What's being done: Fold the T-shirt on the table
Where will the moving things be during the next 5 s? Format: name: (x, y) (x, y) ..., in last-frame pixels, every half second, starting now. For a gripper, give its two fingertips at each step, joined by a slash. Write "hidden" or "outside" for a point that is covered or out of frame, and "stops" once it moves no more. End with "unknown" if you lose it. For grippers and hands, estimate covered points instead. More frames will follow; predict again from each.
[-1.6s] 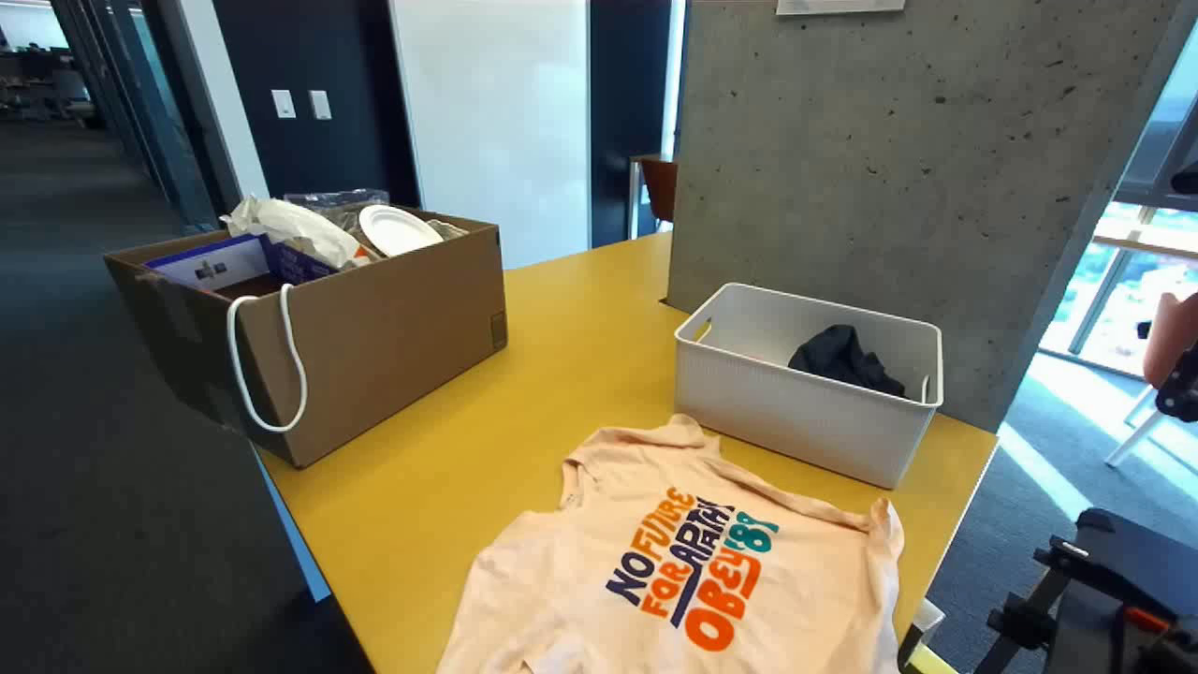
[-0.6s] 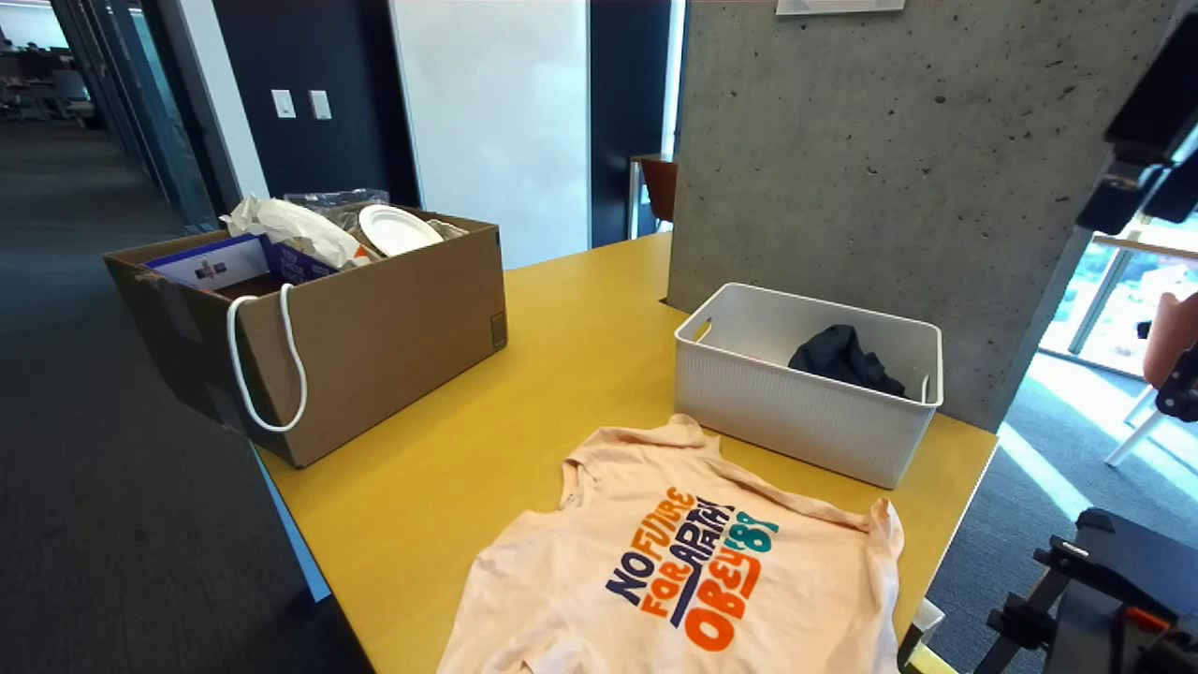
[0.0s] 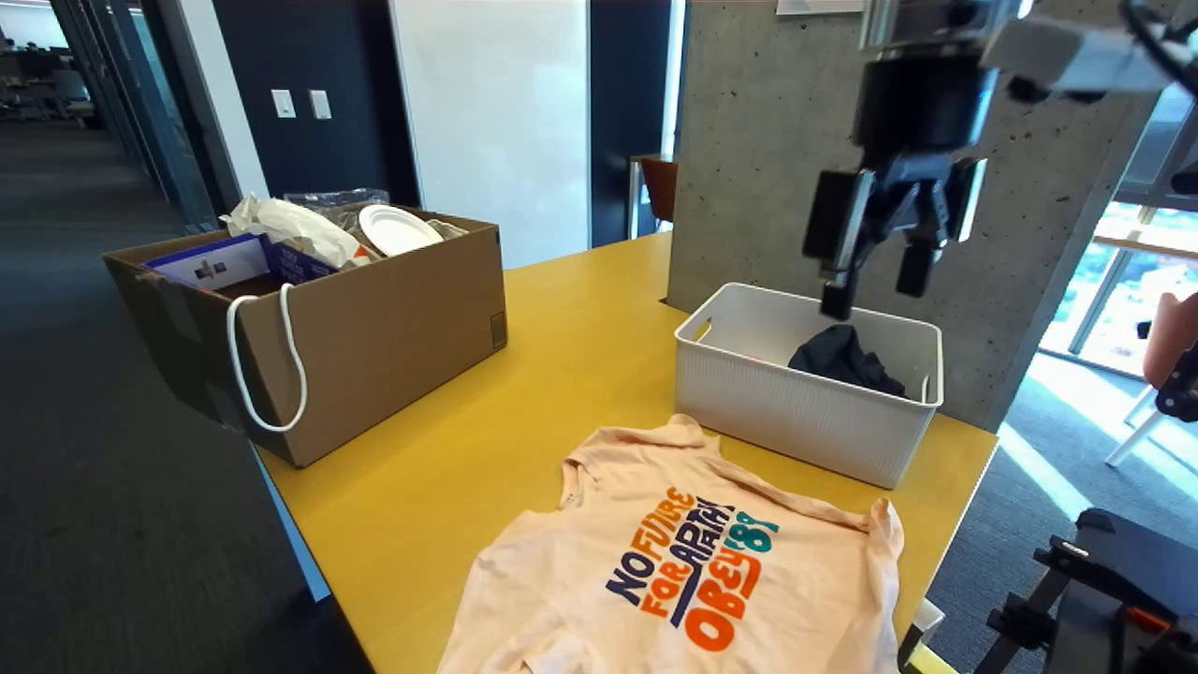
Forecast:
gripper: (907, 293)/(838, 315) (728, 406)/(664, 442) (636, 494)/(573, 537) (582, 498)/(517, 541) (582, 545)/(520, 601) (588, 571)/(532, 636) (585, 601)/outside (569, 618)/(543, 664) (552, 627)/(550, 631) (551, 582)/(549, 585) (548, 495)/(546, 497)

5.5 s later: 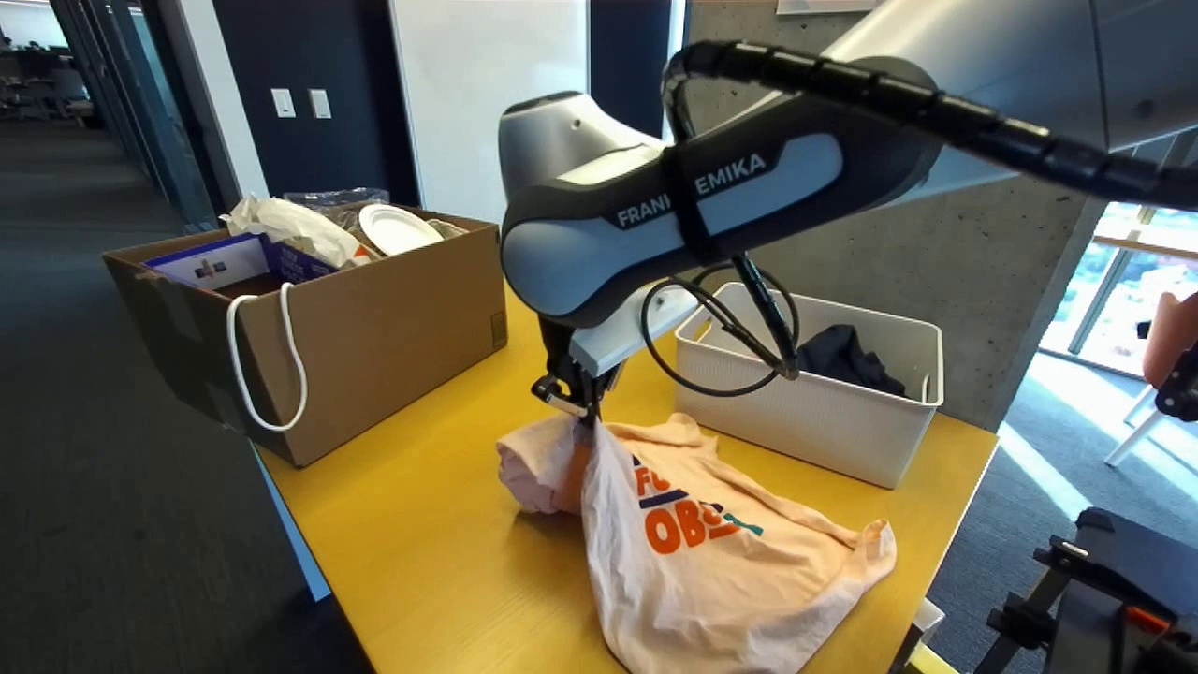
peach printed T-shirt: (696, 545) (712, 535) (718, 536) stops
gripper: (593, 421)/(591, 423) (653, 386)/(651, 387) (698, 396)/(696, 397) (702, 387)/(671, 401) (688, 349)/(624, 370) (697, 318)/(621, 333) (700, 334)/(624, 351) (687, 452)/(600, 483) (782, 517)/(692, 561) (788, 582)/(716, 632) (720, 620)/outside

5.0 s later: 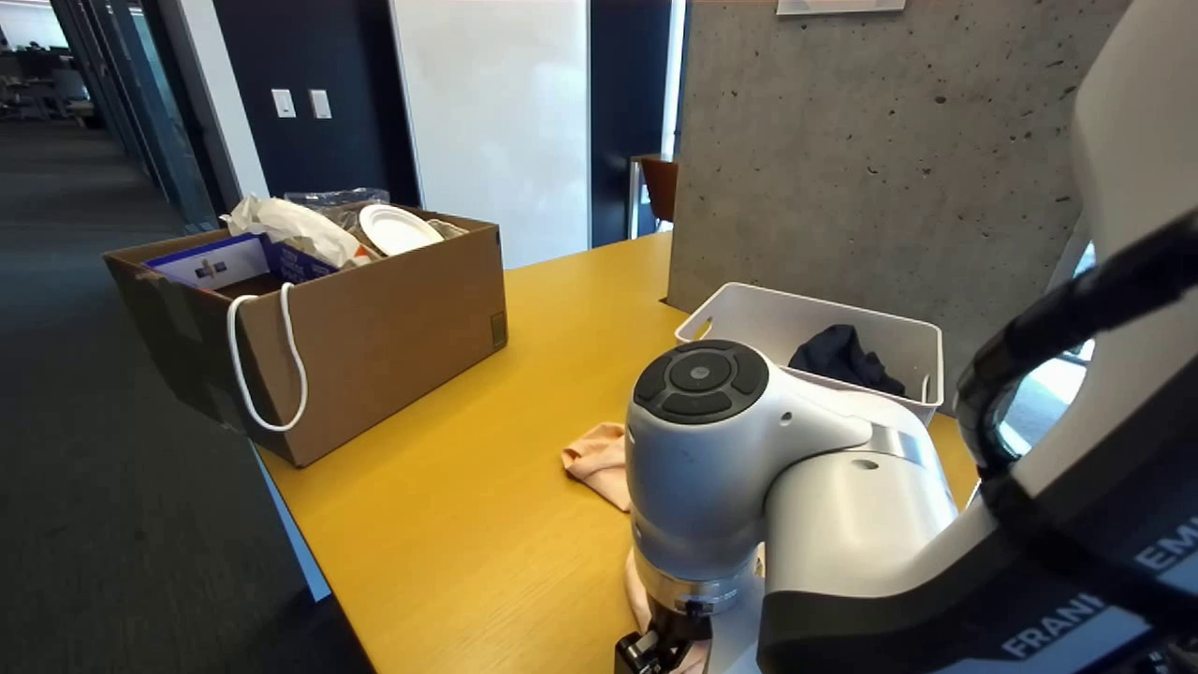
peach printed T-shirt: (723, 539) (723, 539) (723, 541) (727, 537) (733, 532) (739, 526) (752, 523) (767, 519) (759, 520) stops
gripper: (720, 620)/outside (725, 618)/outside (708, 647)/outside (688, 670)/outside (722, 670)/outside (806, 590)/(801, 593) (871, 515)/(867, 518) (916, 505)/(911, 507) (900, 520)/(881, 526) (902, 517)/(850, 539) (910, 512)/(845, 539)

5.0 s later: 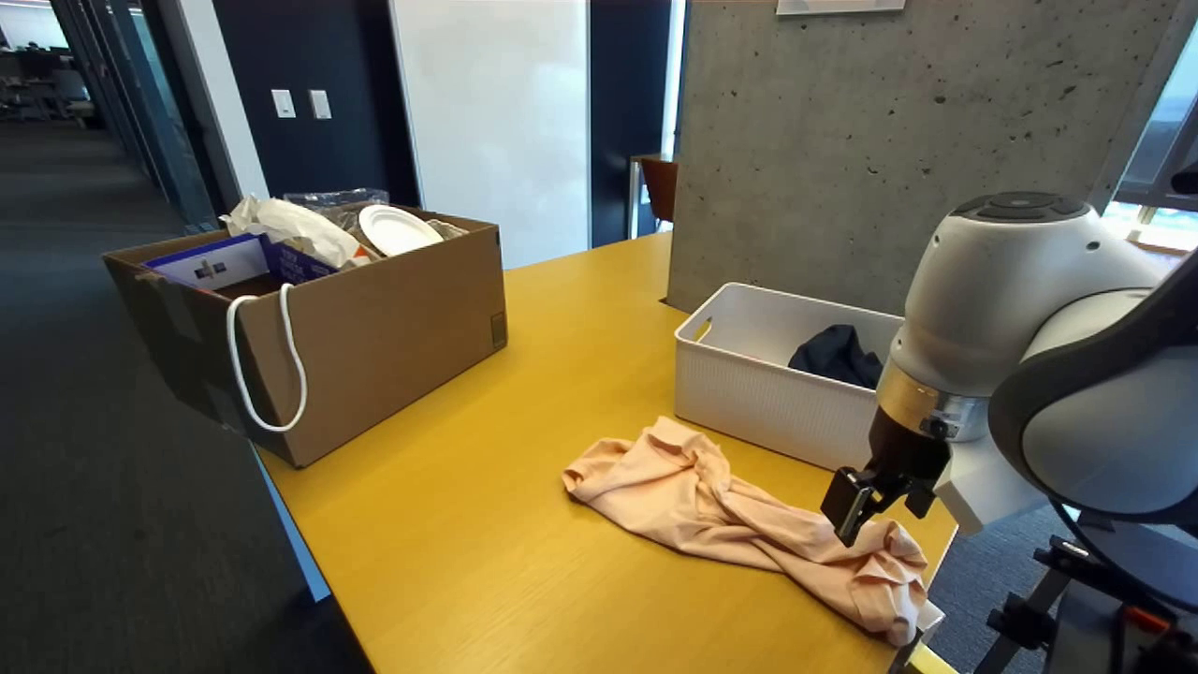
peach printed T-shirt: (752, 520) (752, 520) (752, 520) (752, 520) (753, 521) (755, 522) (760, 522) (767, 499) (775, 476) (747, 468) (724, 486)
gripper: (910, 512)/(845, 539) (913, 523)/(848, 552) (959, 557)/(893, 590) (968, 539)/(903, 567) (923, 548)/(862, 577) (907, 573)/(864, 597) (902, 582)/(891, 588) (921, 537)/(921, 537) (888, 430)/(888, 430) (811, 389)/(811, 389) (753, 418)/(753, 418)

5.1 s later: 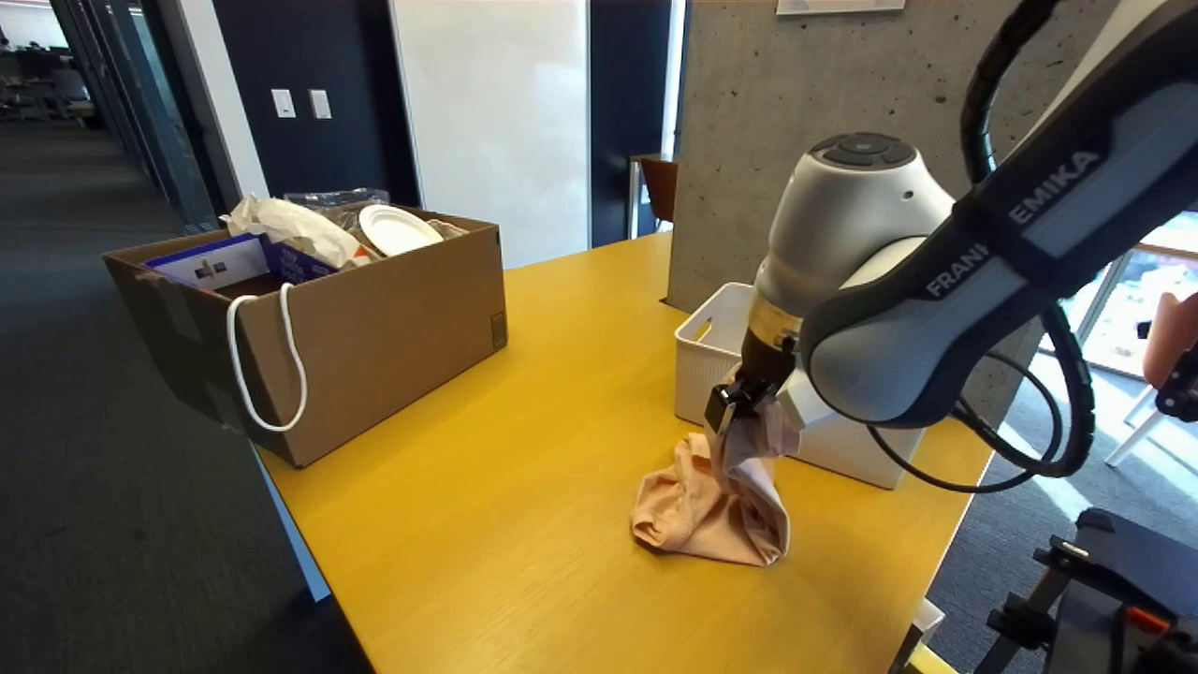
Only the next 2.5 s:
gripper: (748, 423)/(748, 423) (720, 466)/(718, 467) (754, 470)/(721, 489) (804, 446)/(747, 480) (816, 437)/(757, 470) unknown

